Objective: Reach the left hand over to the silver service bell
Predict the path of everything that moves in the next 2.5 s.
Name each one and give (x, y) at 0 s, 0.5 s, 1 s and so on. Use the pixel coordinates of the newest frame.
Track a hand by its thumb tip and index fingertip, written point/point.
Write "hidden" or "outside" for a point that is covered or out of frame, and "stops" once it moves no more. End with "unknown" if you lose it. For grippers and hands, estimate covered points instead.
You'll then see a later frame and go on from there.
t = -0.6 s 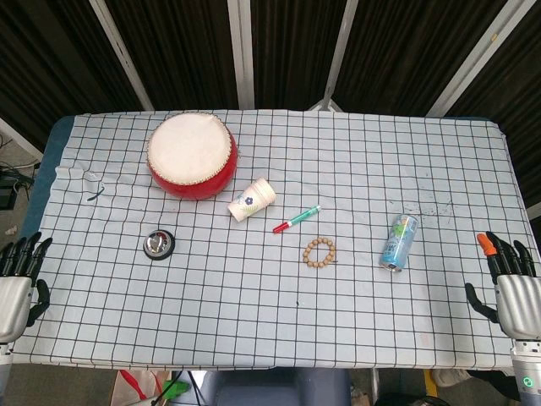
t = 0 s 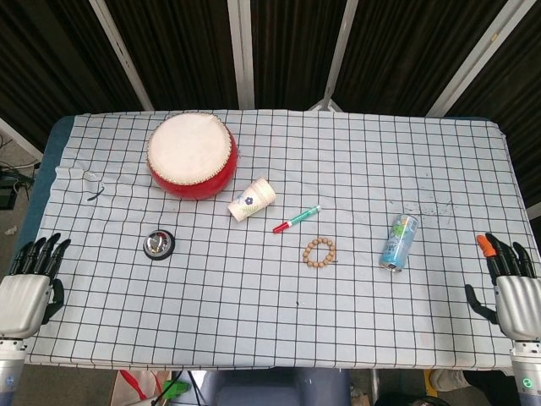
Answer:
left hand: (57, 281)/(69, 240) (86, 261)/(101, 225) (137, 242)/(152, 214) (157, 244)/(172, 217) (164, 249)/(178, 222) (161, 243)/(177, 212)
right hand: (467, 286)/(479, 237) (461, 287)/(470, 238) stops

